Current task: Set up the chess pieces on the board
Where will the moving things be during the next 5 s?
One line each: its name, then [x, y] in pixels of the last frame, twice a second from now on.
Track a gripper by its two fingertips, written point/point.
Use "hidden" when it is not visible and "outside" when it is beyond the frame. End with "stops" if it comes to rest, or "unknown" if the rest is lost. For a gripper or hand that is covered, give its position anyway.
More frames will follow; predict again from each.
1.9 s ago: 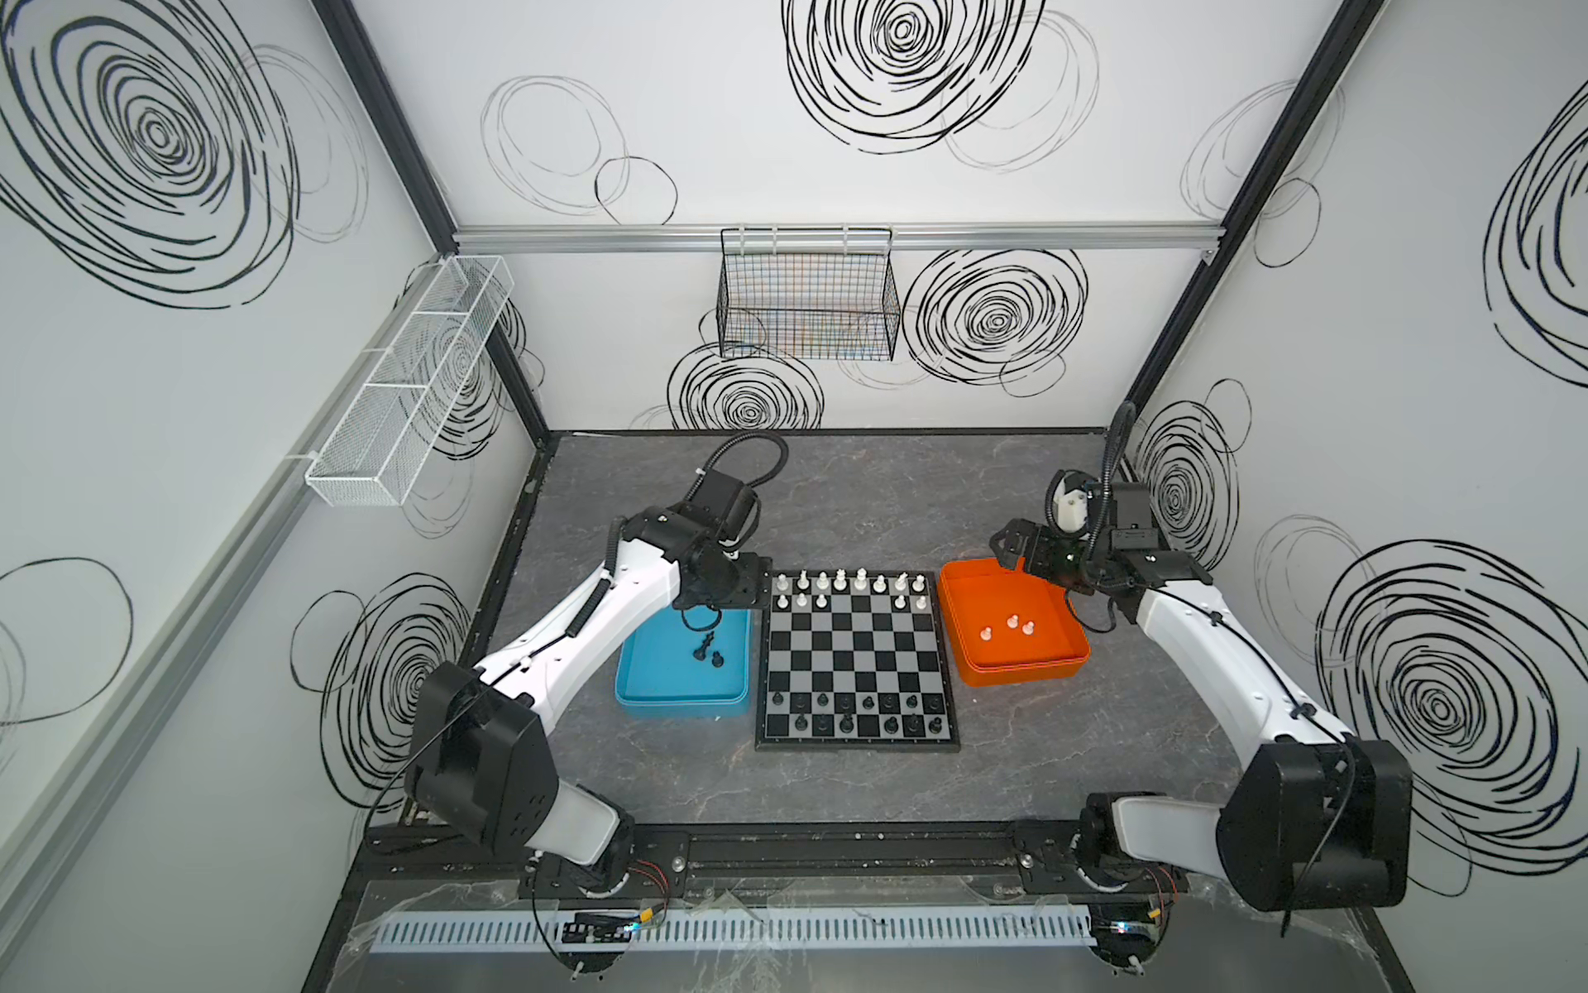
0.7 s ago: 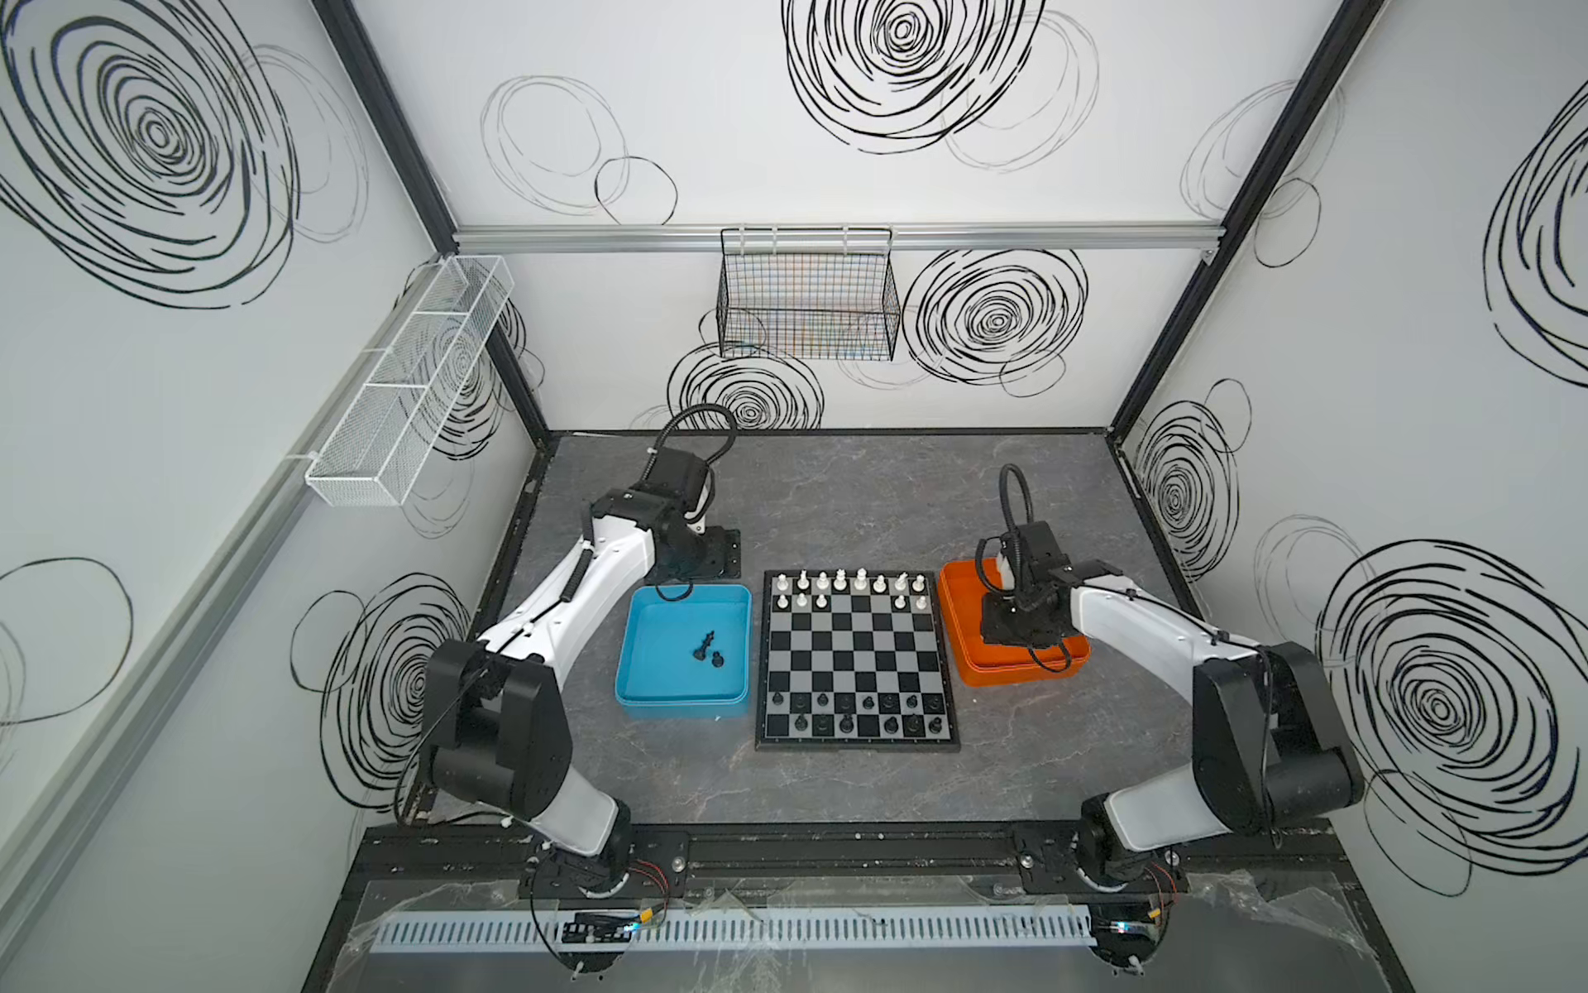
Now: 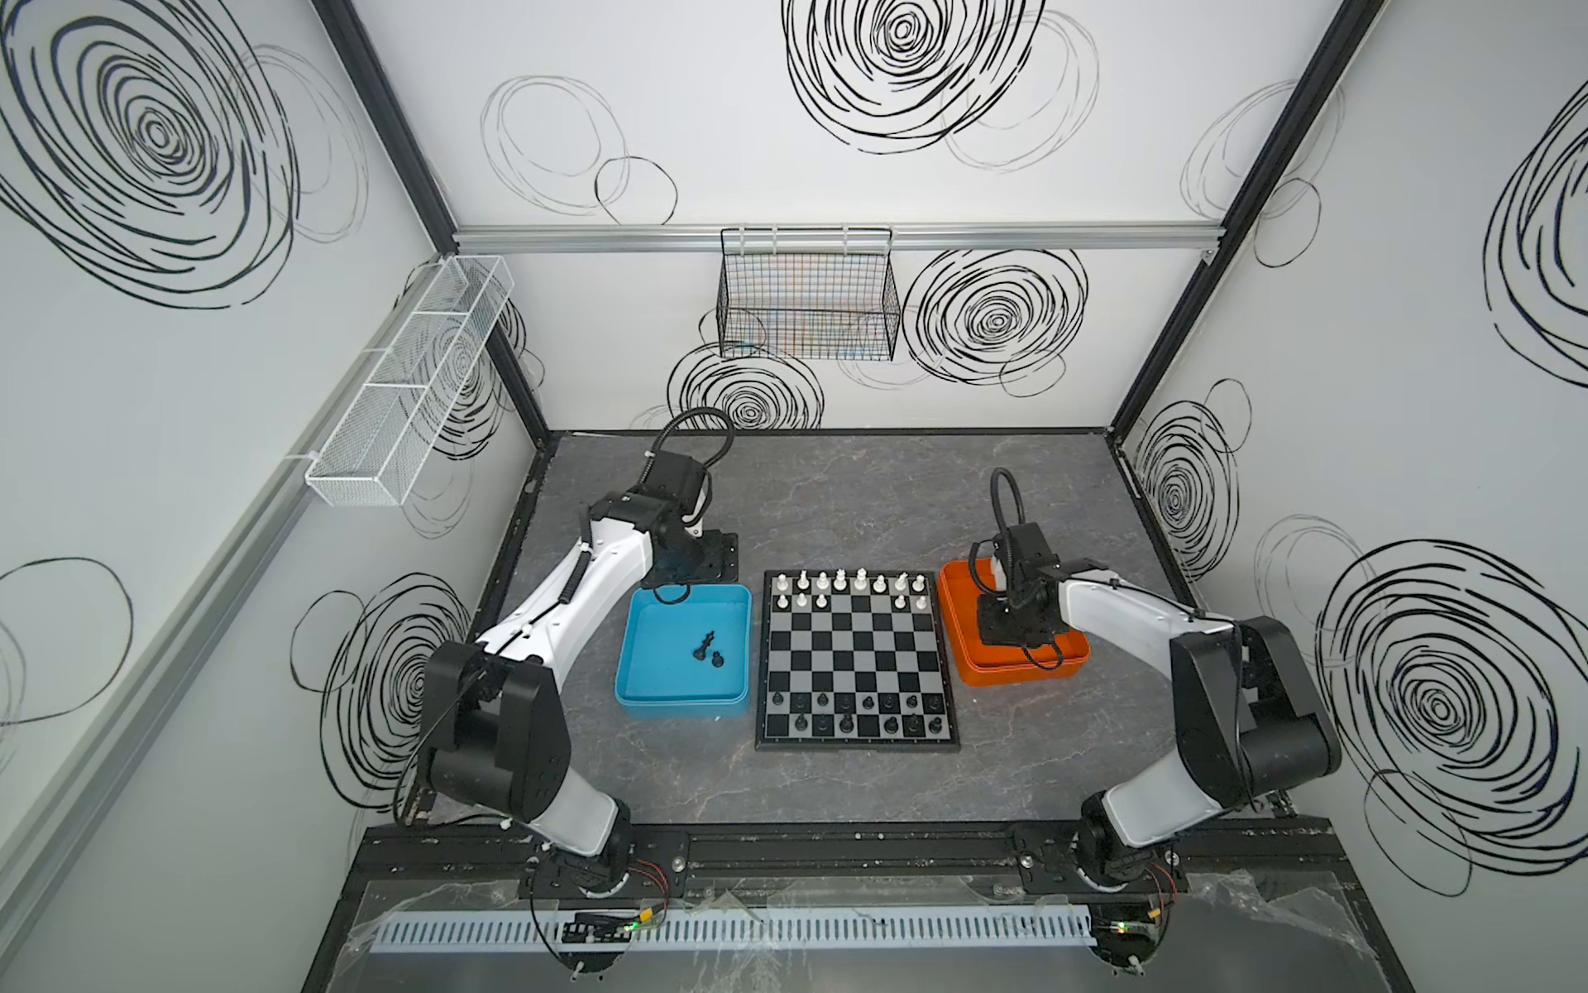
robot's left gripper: [681, 570]/[736, 565] [680, 573]/[735, 567] [679, 575]/[735, 569] [678, 579]/[734, 573] [678, 581]/[734, 576] [676, 581]/[732, 575] [662, 583]/[719, 576] stops
robot's right gripper: [981, 633]/[1004, 635] [981, 629]/[1001, 630] [981, 627]/[994, 628] [980, 629]/[989, 630] [986, 615]/[991, 615] [926, 560]/[931, 560] [883, 596]/[888, 595] stops

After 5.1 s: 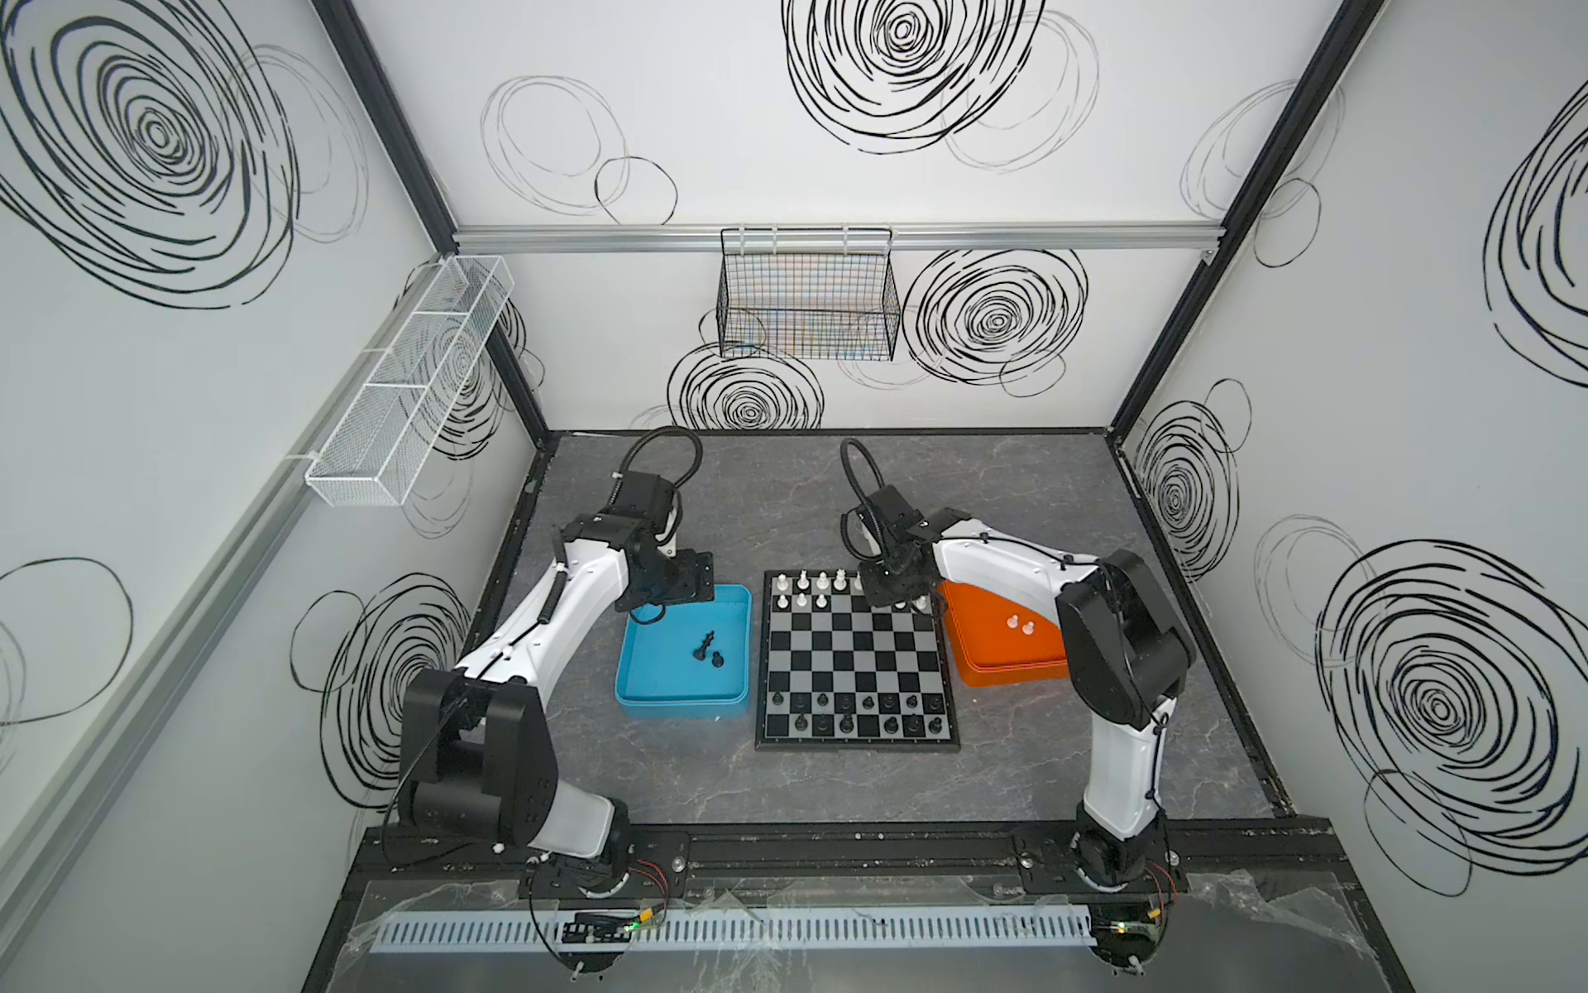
robot's left gripper: [655, 593]/[712, 585] [651, 598]/[710, 589] [646, 612]/[704, 603] [659, 608]/[717, 601] [680, 643]/[730, 638] [703, 647]/[739, 645] [712, 650]/[737, 648] [717, 655]/[735, 654] [721, 656]/[732, 655] stops
robot's right gripper: [874, 594]/[886, 592] [864, 566]/[896, 561] [864, 552]/[922, 548] [934, 546]/[989, 558] [958, 562]/[1002, 572] [961, 572]/[1003, 583] [962, 584]/[1003, 595] stops

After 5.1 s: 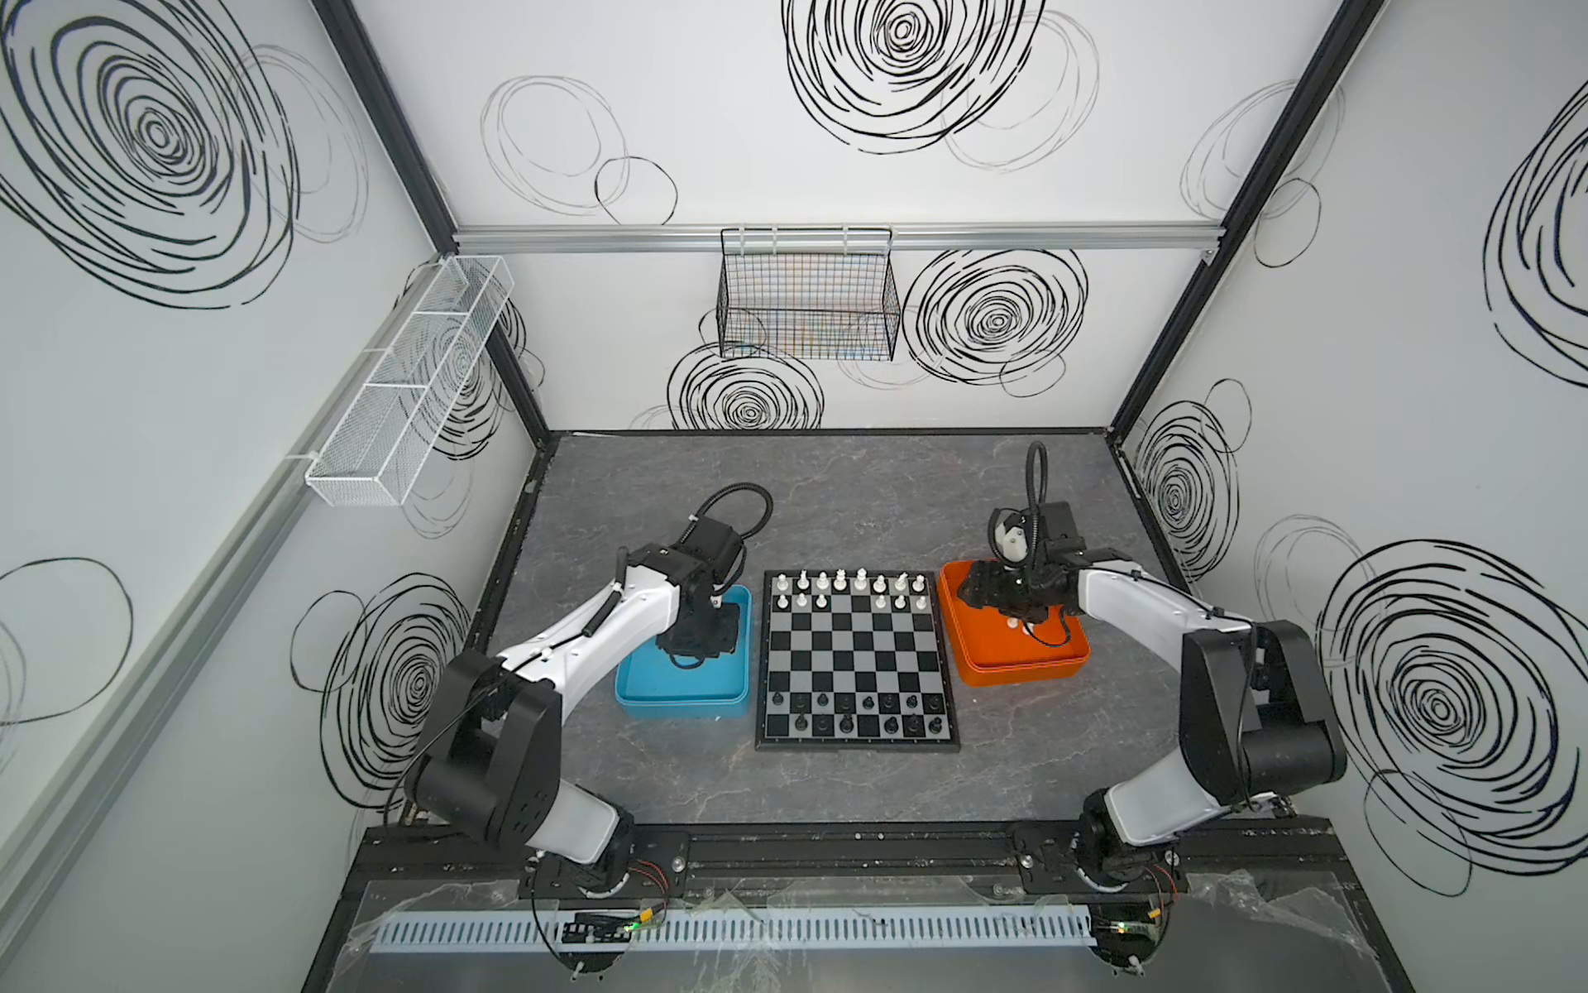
robot's left gripper: [715, 644]/[721, 644] [763, 664]/[772, 666] [783, 706]/[792, 708] [786, 716]/[795, 718] [785, 720]/[794, 723] [779, 720]/[799, 726] [776, 720]/[798, 727] [781, 683]/[807, 689] [711, 627]/[746, 628] [668, 608]/[716, 604] [665, 604]/[719, 600]
robot's right gripper: [959, 593]/[997, 604] [958, 594]/[997, 604] [959, 597]/[997, 608] [959, 600]/[998, 611] [959, 600]/[998, 611] [959, 601]/[998, 612] [959, 602]/[997, 613] [959, 602]/[998, 612] [972, 579]/[1012, 588] [1002, 597]/[1041, 605] [1005, 605]/[1036, 612]

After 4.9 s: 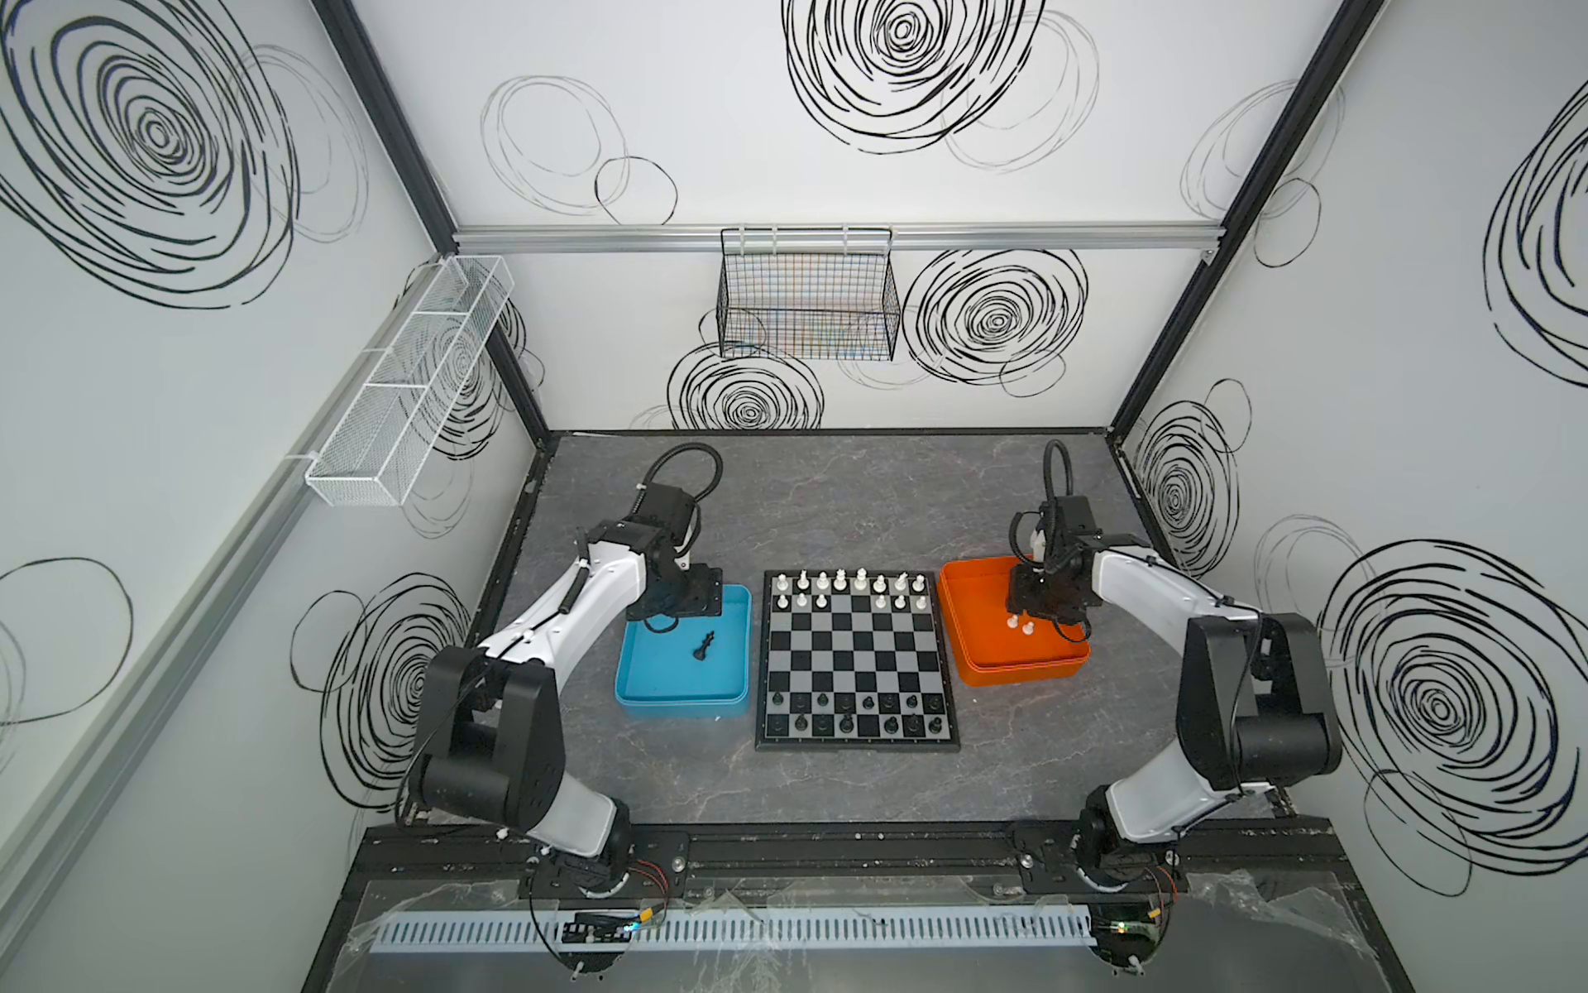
robot's right gripper: [1006, 604]/[1038, 611] [1003, 614]/[1027, 618] [1004, 617]/[1022, 620] [1008, 618]/[1018, 619] [1008, 611]/[1012, 612] [962, 548]/[966, 548] [878, 574]/[882, 573] [865, 582]/[869, 581] [861, 589]/[865, 588] stops

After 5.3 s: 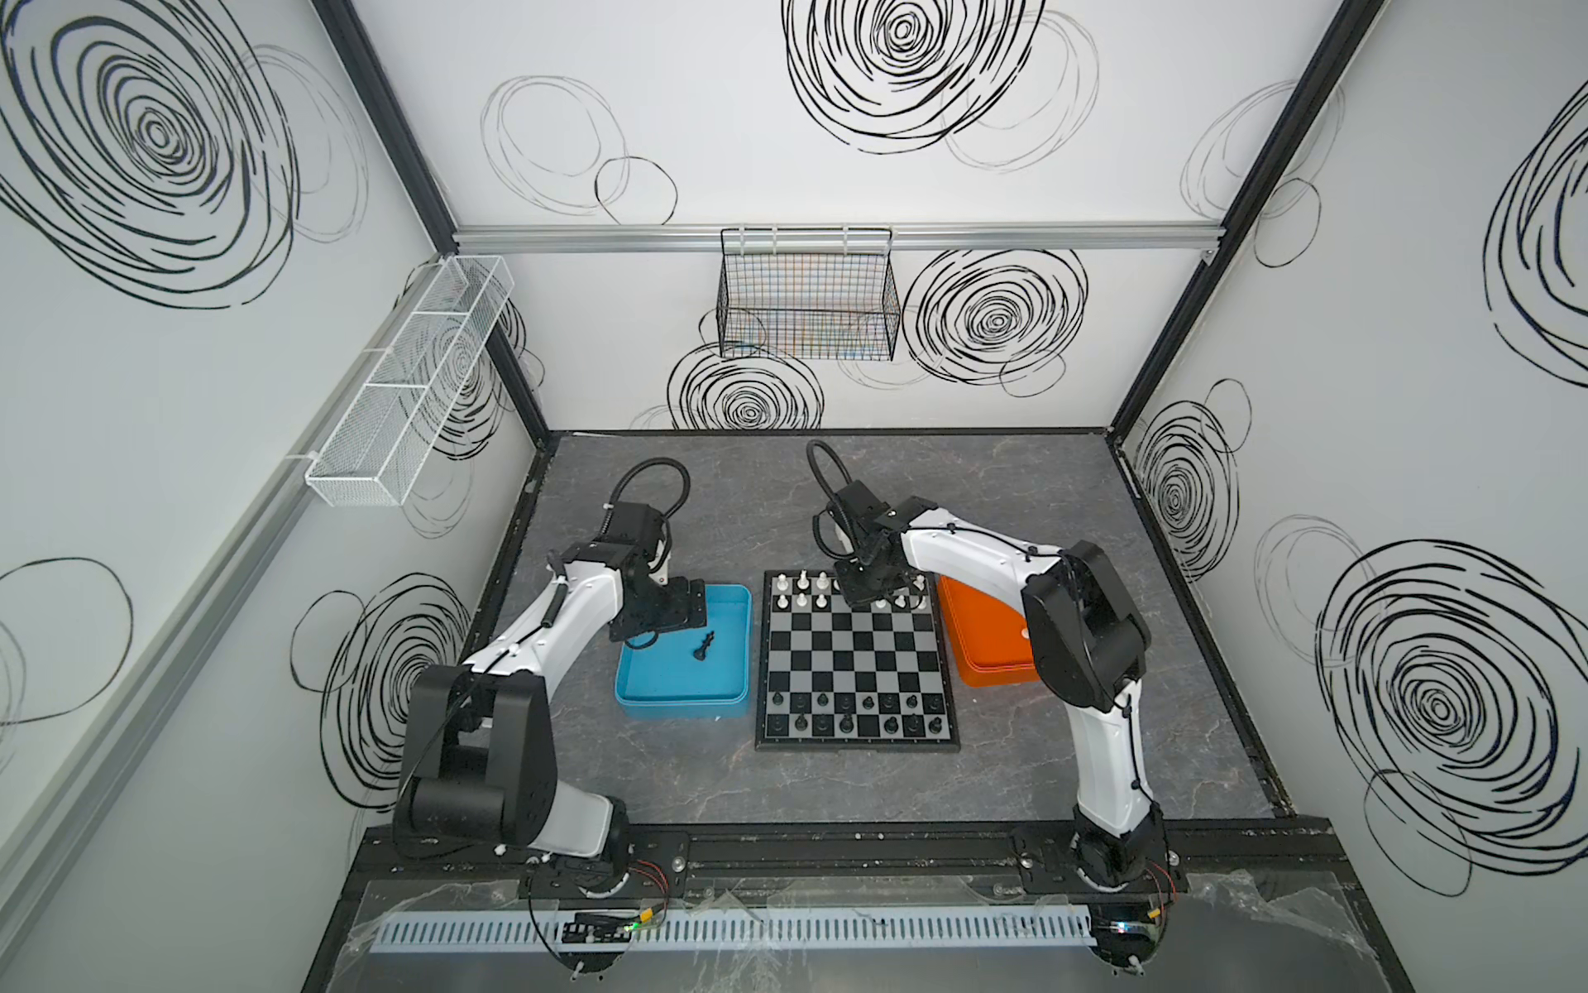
robot's left gripper: [651, 623]/[706, 613] [651, 623]/[706, 613] [651, 623]/[706, 613] [651, 623]/[706, 613] [654, 624]/[709, 615] [678, 637]/[727, 635] [694, 640]/[730, 642] [703, 640]/[724, 642] [711, 646]/[723, 647] [715, 647]/[721, 648] [703, 606]/[710, 605]
robot's right gripper: [856, 596]/[861, 594] [856, 596]/[862, 594] [855, 596]/[865, 593] [854, 591]/[867, 588] [850, 561]/[882, 553] [895, 564]/[928, 560] [913, 570]/[946, 568] [913, 569]/[945, 567] [913, 568]/[946, 567] [913, 563]/[945, 562] [901, 557]/[932, 557]

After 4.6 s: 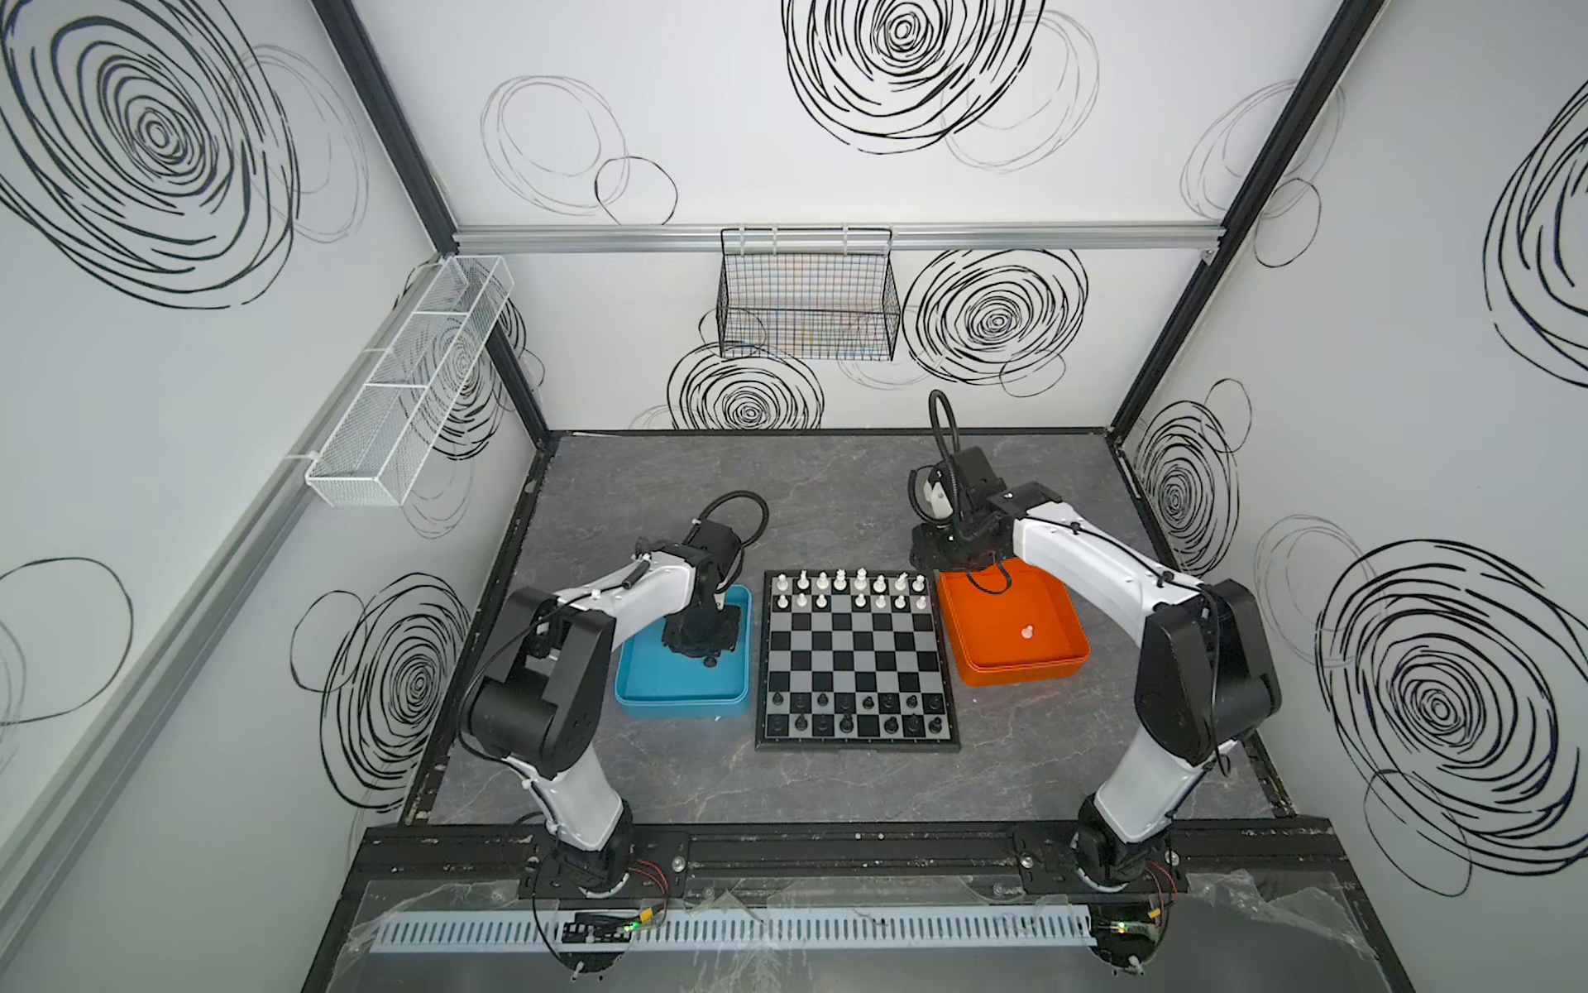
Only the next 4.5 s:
tall black chess piece: [707, 653] [697, 608] [733, 562] [766, 527] [789, 515] [797, 512] stops
robot's left gripper: [714, 647]/[721, 647] [699, 599]/[706, 598] [725, 547]/[731, 543] [777, 527]/[782, 522] [791, 507]/[795, 502] [806, 505]/[809, 500] stops
robot's right gripper: [912, 560]/[944, 559] [895, 554]/[925, 554] [870, 544]/[893, 552] [842, 531]/[860, 543] [815, 526]/[829, 538] [806, 522]/[817, 534] [805, 518]/[812, 525] stops

